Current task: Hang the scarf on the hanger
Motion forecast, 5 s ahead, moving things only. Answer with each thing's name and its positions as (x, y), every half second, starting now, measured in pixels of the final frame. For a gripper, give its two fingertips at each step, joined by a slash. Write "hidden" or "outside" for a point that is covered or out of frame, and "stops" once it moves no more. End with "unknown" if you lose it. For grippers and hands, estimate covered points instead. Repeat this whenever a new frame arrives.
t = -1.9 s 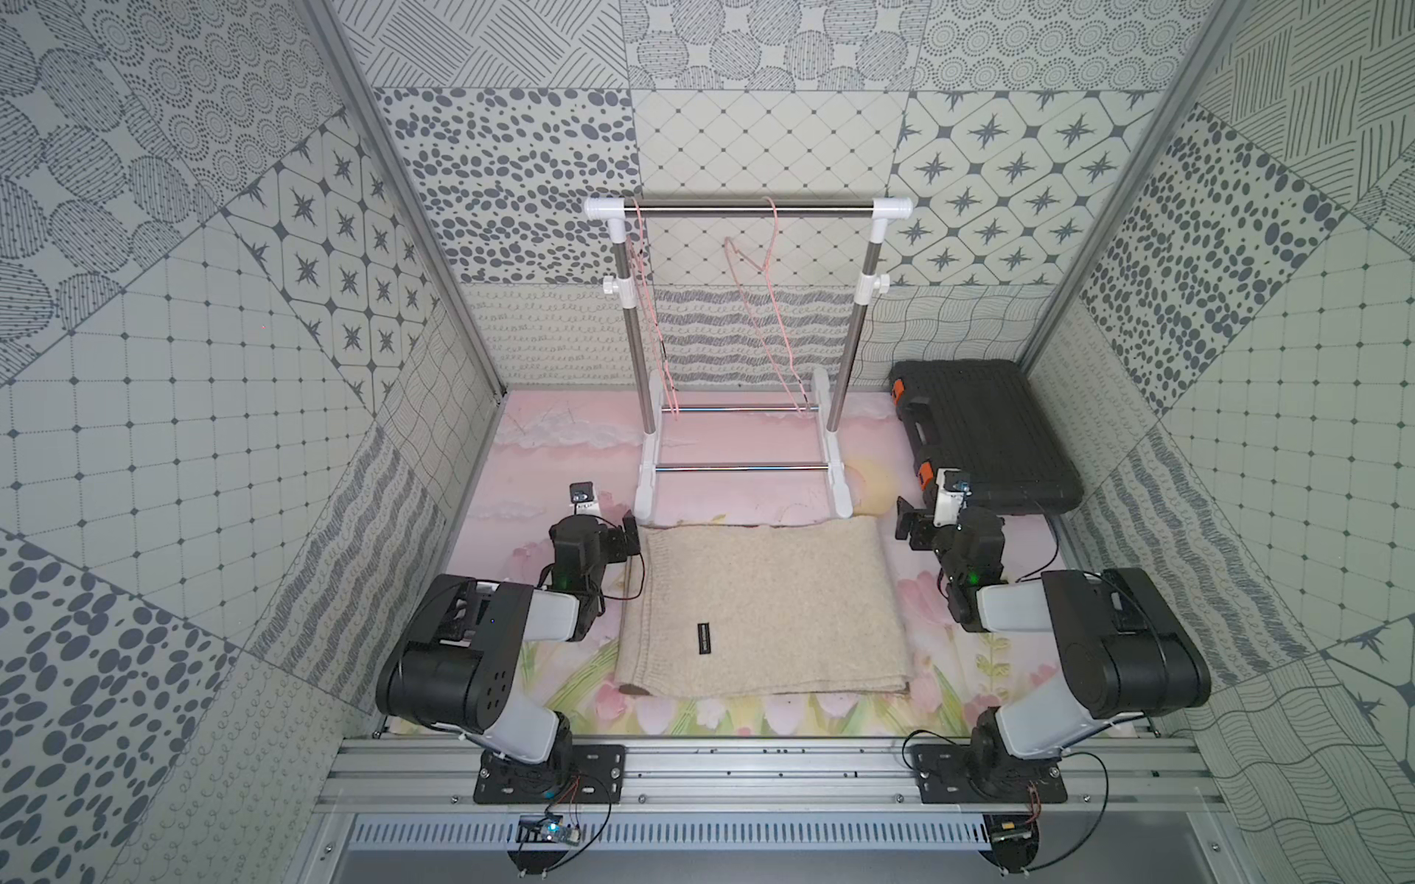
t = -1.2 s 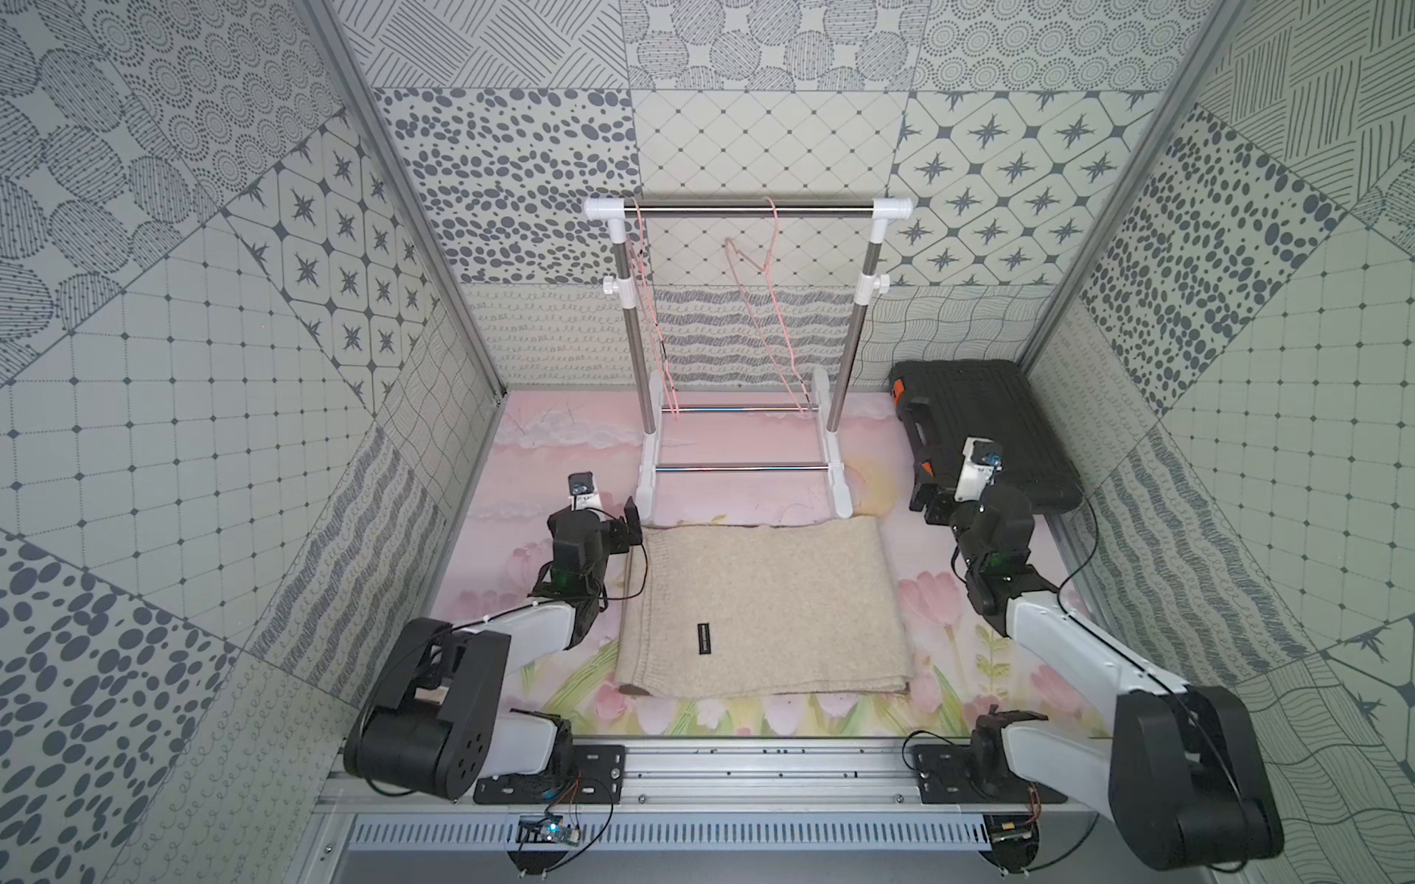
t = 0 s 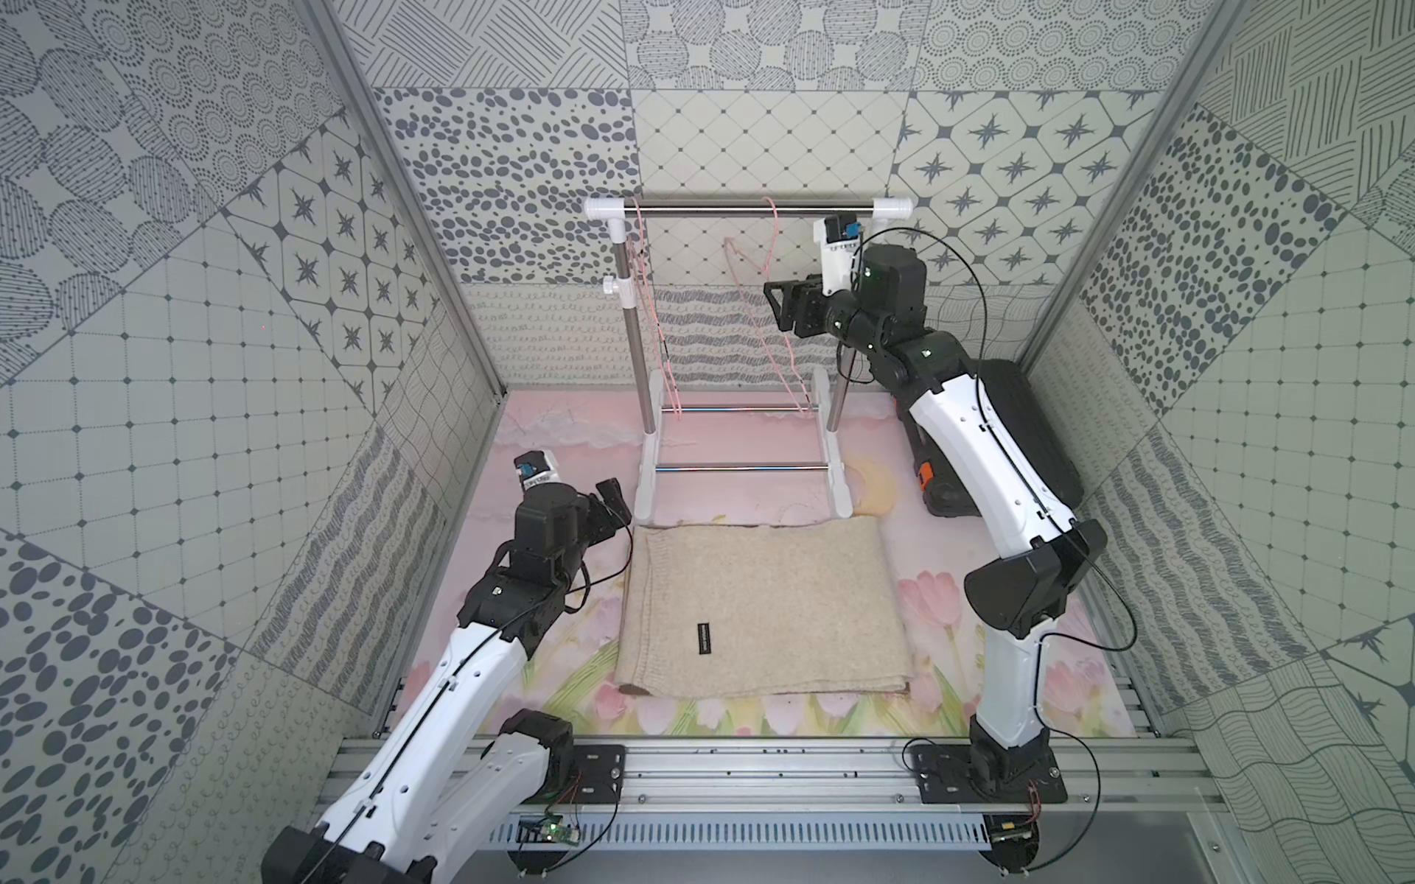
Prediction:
pink wire hanger: (769, 314) (768, 314) (767, 312) (786, 326) (814, 435) (779, 584) (754, 620) (740, 619) stops
robot's left gripper: (557, 505)/(611, 483) (561, 510)/(614, 487) (561, 511)/(614, 488) (570, 498)/(622, 475) (593, 488)/(642, 467) (625, 530)/(669, 507) (619, 569)/(660, 544) (609, 578)/(651, 552) (611, 579)/(653, 553) (620, 597)/(661, 568) (625, 606)/(665, 574)
robot's right gripper: (766, 288)/(805, 281) (772, 307)/(785, 303) (774, 306)/(775, 305) (810, 276)/(812, 275) (823, 451)/(824, 450) (766, 580)/(767, 579) (737, 641)/(738, 640) (710, 637)/(711, 636) (697, 643)/(743, 610) (871, 542)/(913, 551) (868, 577)/(898, 585)

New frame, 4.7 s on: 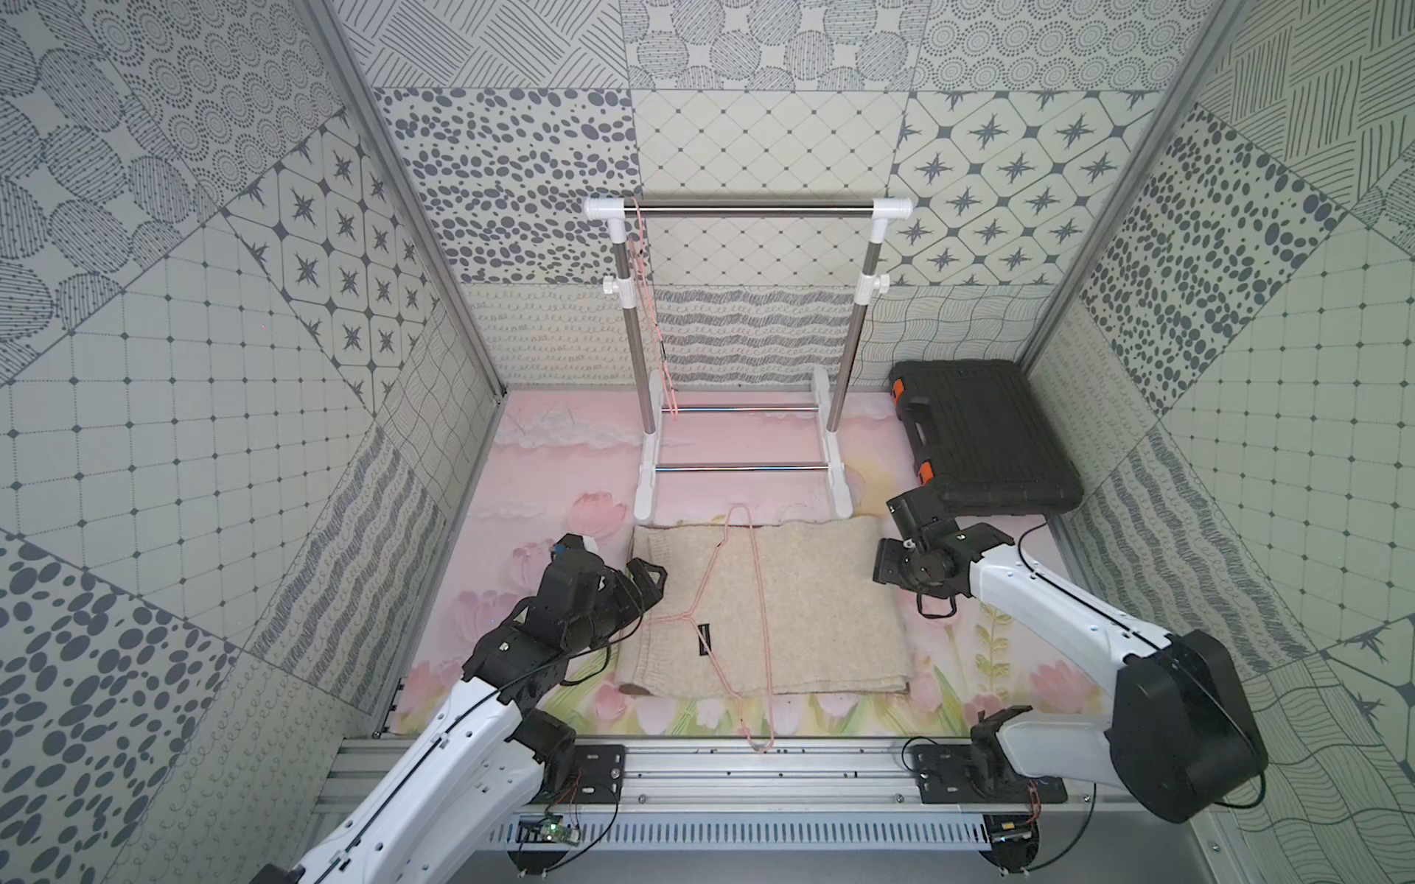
beige scarf: (763, 608) (763, 608) (763, 606) (734, 608) (714, 610) stops
robot's left gripper: (622, 602)/(663, 572) (626, 607)/(667, 575) (626, 605)/(667, 572) (625, 595)/(664, 563) (637, 622)/(659, 589) (663, 630)/(678, 606) (661, 624)/(672, 602) (672, 613)/(676, 604) (674, 612)/(675, 610) (675, 608)/(675, 608) (643, 641)/(656, 612)
robot's right gripper: (880, 567)/(917, 576) (870, 584)/(886, 588) (869, 571)/(869, 571) (766, 564)/(766, 564) (710, 585)/(710, 585) (695, 578)/(720, 578) (725, 609)/(725, 609) stops

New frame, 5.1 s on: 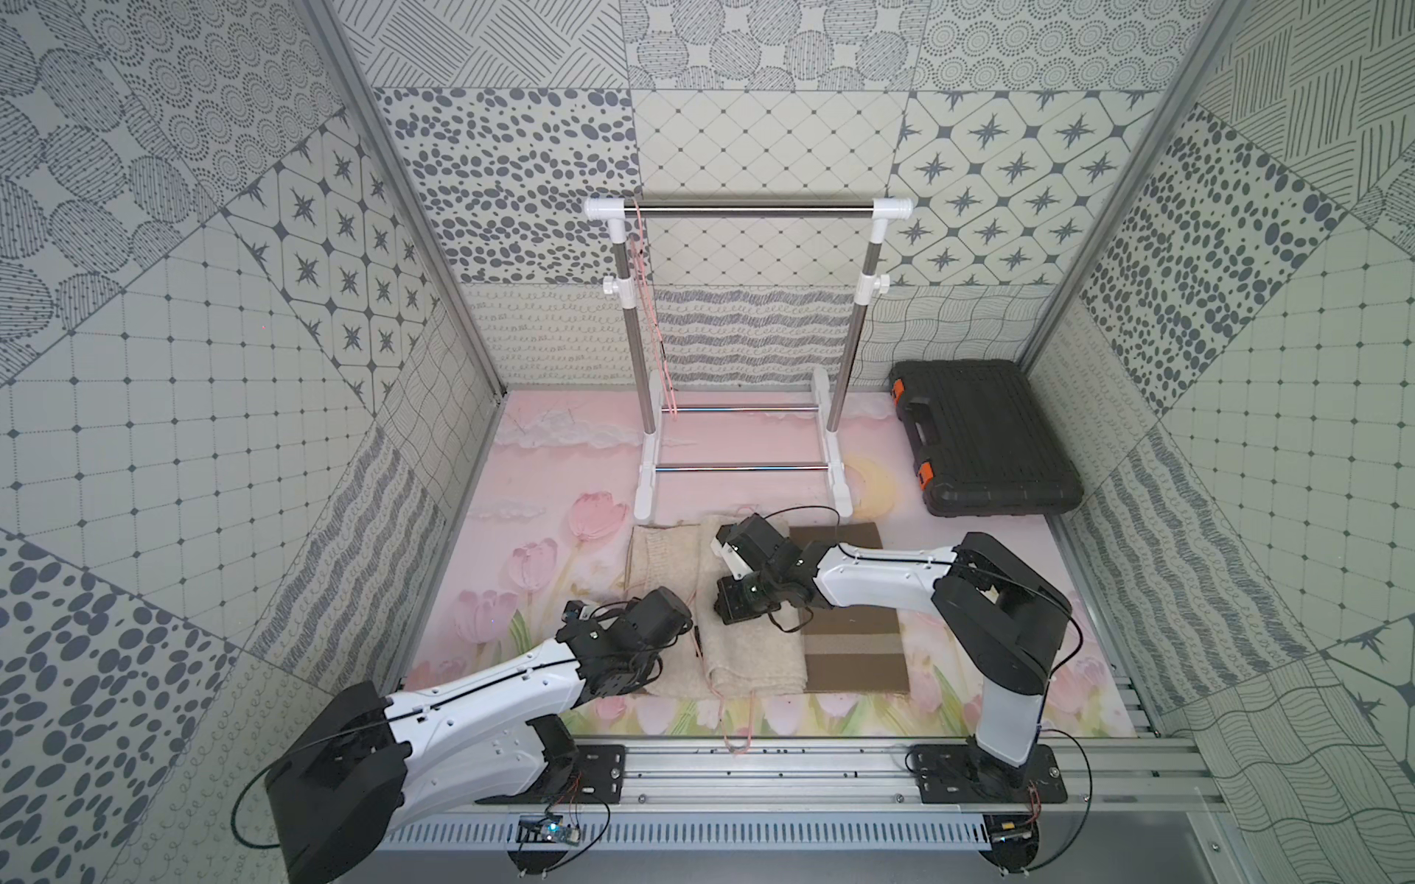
pink wire hanger: (714, 619) (714, 619) (714, 618) (712, 611) (708, 603) (711, 600) (731, 600) (761, 601) (768, 603) (772, 606) (783, 603)
robot's left gripper: (643, 636)/(655, 607) (648, 599)/(659, 573) (612, 635)/(624, 613) (617, 609)/(628, 592) (636, 573)/(637, 572) (648, 548)/(648, 547) (687, 530)/(688, 529) (696, 532)/(696, 531) (699, 535)/(700, 535) (695, 543)/(709, 533) (685, 561)/(710, 549)
robot's right gripper: (716, 612)/(716, 612) (716, 612)/(716, 612) (716, 612)/(716, 612) (715, 612)/(715, 612) (714, 612)/(714, 612) (707, 610)/(707, 610) (731, 602)/(756, 597) (744, 597)/(768, 591) (732, 600)/(757, 591) (748, 606)/(749, 605) (761, 599)/(762, 599)

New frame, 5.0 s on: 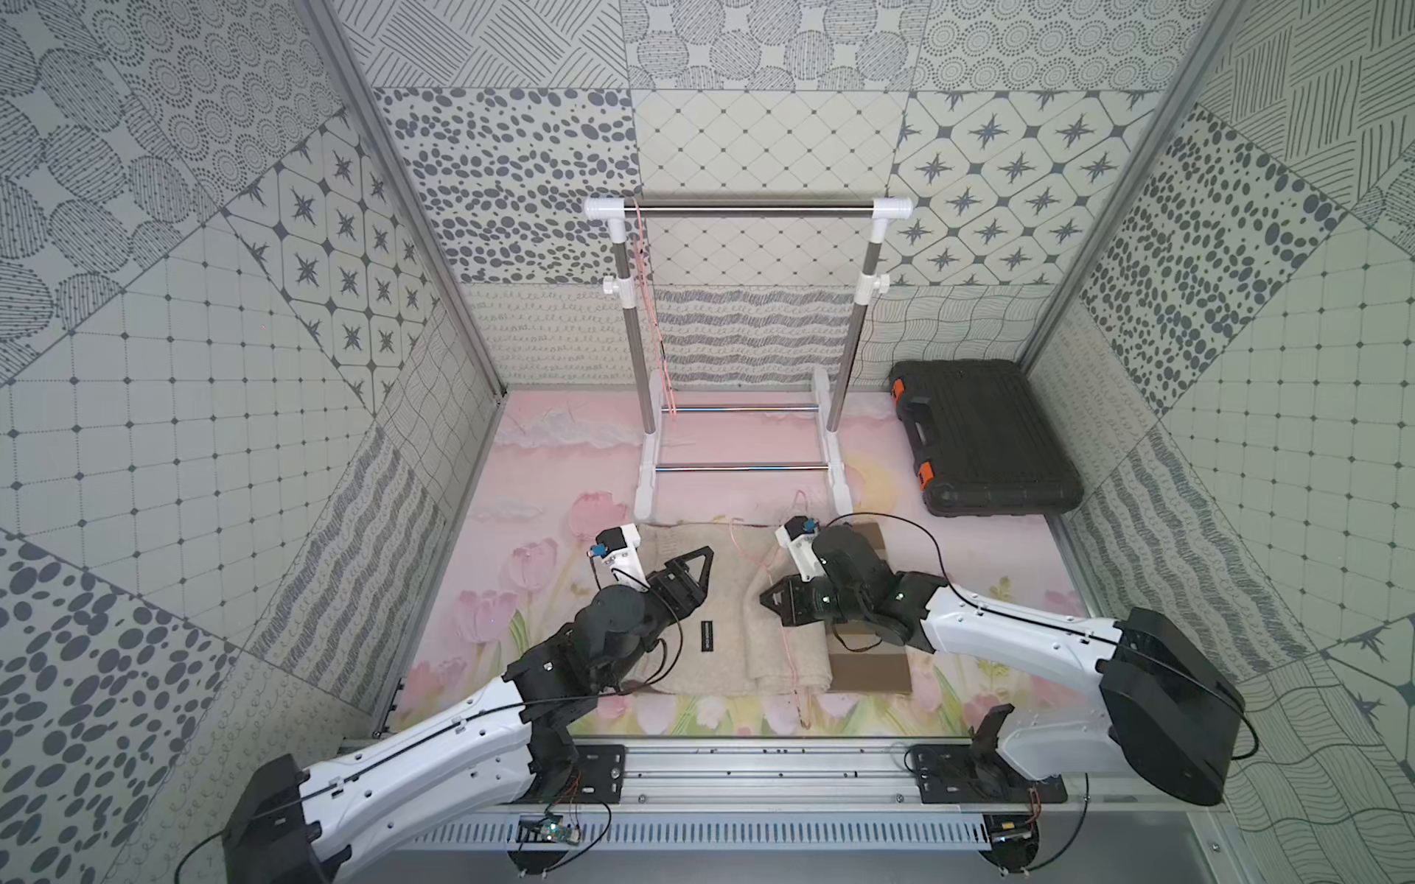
robot's left gripper: (685, 561)/(710, 549) (732, 595)/(759, 586) (767, 598)/(771, 596) (730, 540)/(730, 540) (669, 580)/(669, 580) (646, 593)/(646, 592) (619, 589)/(653, 564) (623, 668)/(657, 643) (636, 660)/(666, 639) (661, 656)/(678, 644) (665, 634)/(666, 633)

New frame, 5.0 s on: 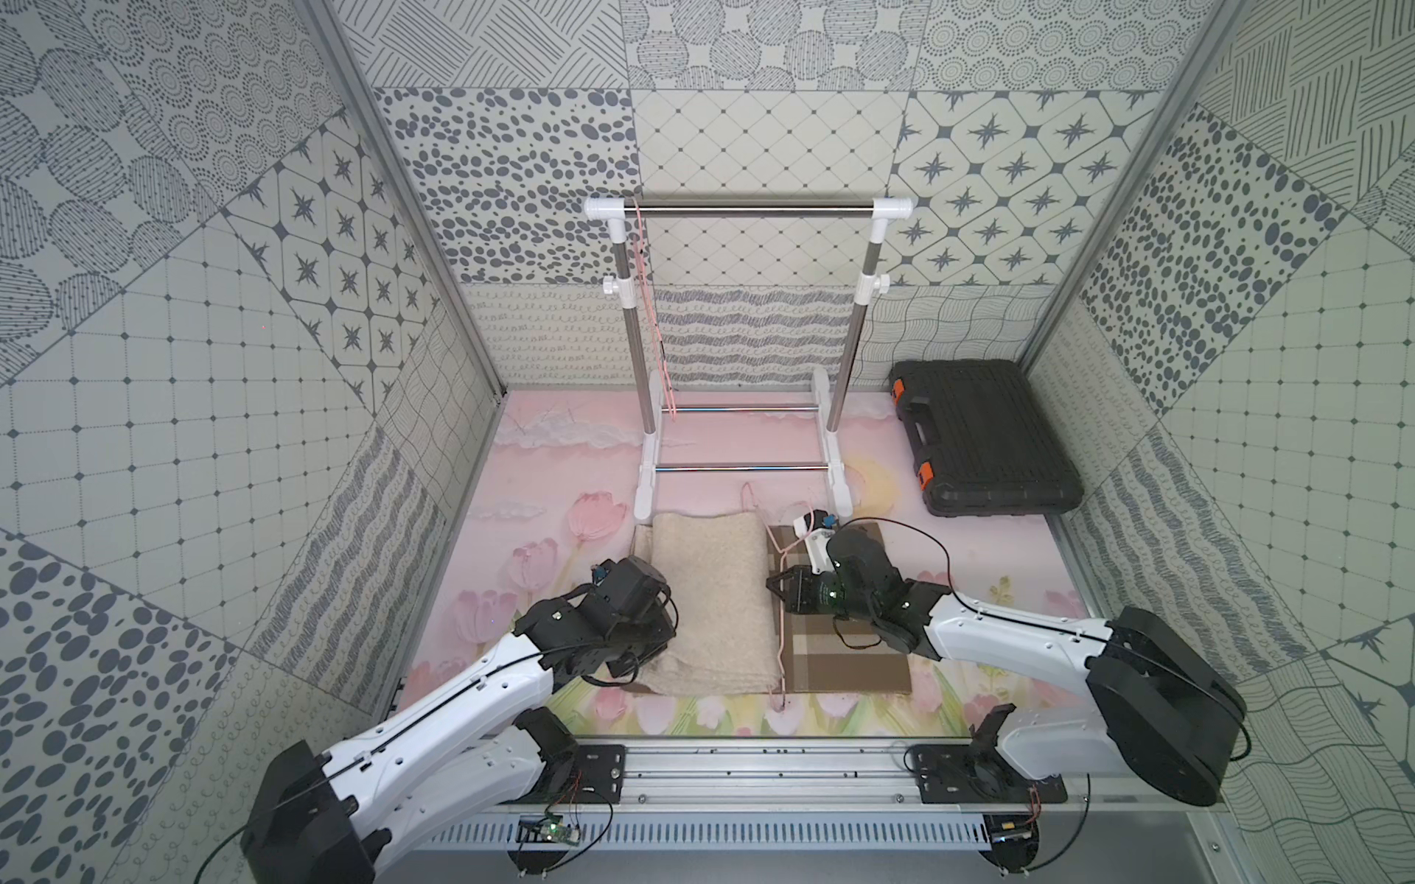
beige scarf: (703, 603) (697, 601) (702, 603) (707, 598) (717, 587) (744, 548) (768, 462) (768, 370) (762, 356) (768, 368) (790, 379)
pink wire hanger: (774, 590) (774, 593) (779, 595) (779, 586) (777, 569) (777, 521) (789, 425) (788, 327) (790, 306) (792, 303) (804, 308)
robot's left gripper: (665, 634)/(666, 633) (628, 636)/(629, 636) (638, 613)/(662, 595) (683, 596)/(702, 580) (683, 569)/(703, 549) (688, 489)/(707, 467) (733, 432)/(753, 411) (758, 413)/(778, 392) (761, 408)/(781, 388) (767, 394)/(788, 373) (754, 384)/(777, 362)
robot's right gripper: (767, 584)/(768, 584) (777, 585)/(777, 585) (780, 588)/(781, 588) (791, 585)/(792, 585) (775, 553)/(776, 553) (764, 517)/(765, 517) (779, 413)/(780, 414) (767, 321)/(767, 321) (771, 287)/(772, 288) (772, 285)/(772, 285) (773, 293)/(799, 317)

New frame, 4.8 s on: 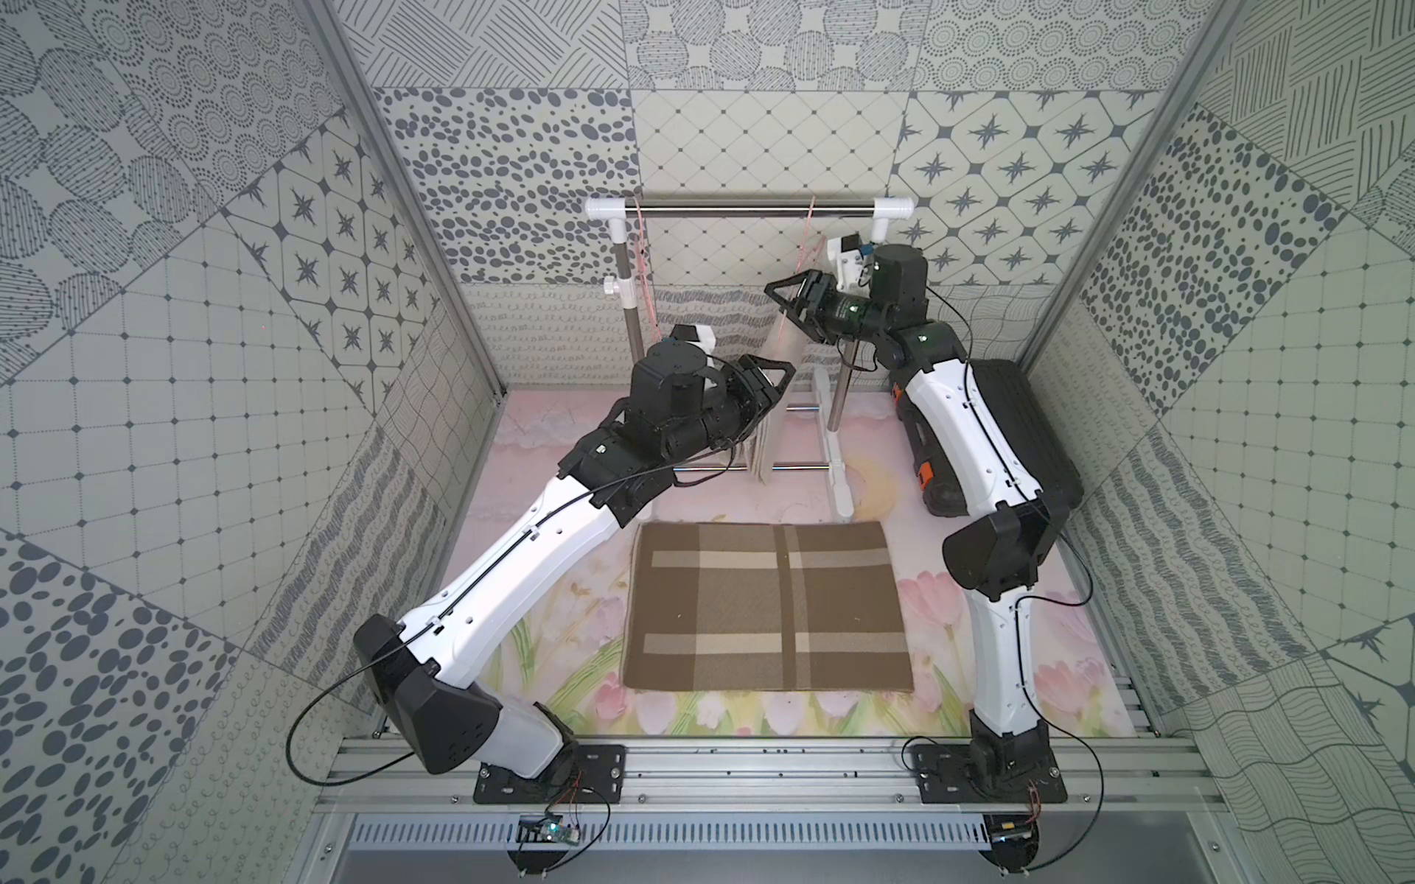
beige scarf: (774, 376) (809, 382) (783, 381) (792, 380) (784, 375) (796, 377) (788, 376) (787, 376) (784, 378) (781, 380) (793, 380)
pink wire hanger: (652, 309) (652, 309) (652, 309) (652, 309) (652, 308) (647, 300) (644, 381) (696, 551) (720, 591) (730, 594) (717, 594)
brown plaid scarf: (767, 608) (767, 608) (767, 608) (767, 608) (767, 608) (767, 608) (767, 608) (767, 608) (767, 608) (765, 608) (717, 597)
robot's left gripper: (769, 389)/(791, 368) (716, 366)/(740, 344) (670, 323)/(710, 310) (642, 331)/(684, 324) (650, 328)/(651, 328) (650, 315)/(650, 315) (642, 380)/(642, 380) (711, 571)/(711, 571) (747, 619)/(747, 619) (743, 614)/(743, 614) (735, 614)/(735, 614)
robot's right gripper: (766, 288)/(780, 306) (800, 319)/(831, 336) (837, 411)/(879, 418) (833, 404)/(877, 412) (841, 406)/(866, 410) (840, 411)/(865, 415) (841, 449)/(884, 456) (860, 564)/(900, 587) (859, 580)/(894, 597) (856, 601)/(856, 601) (733, 534)/(734, 534)

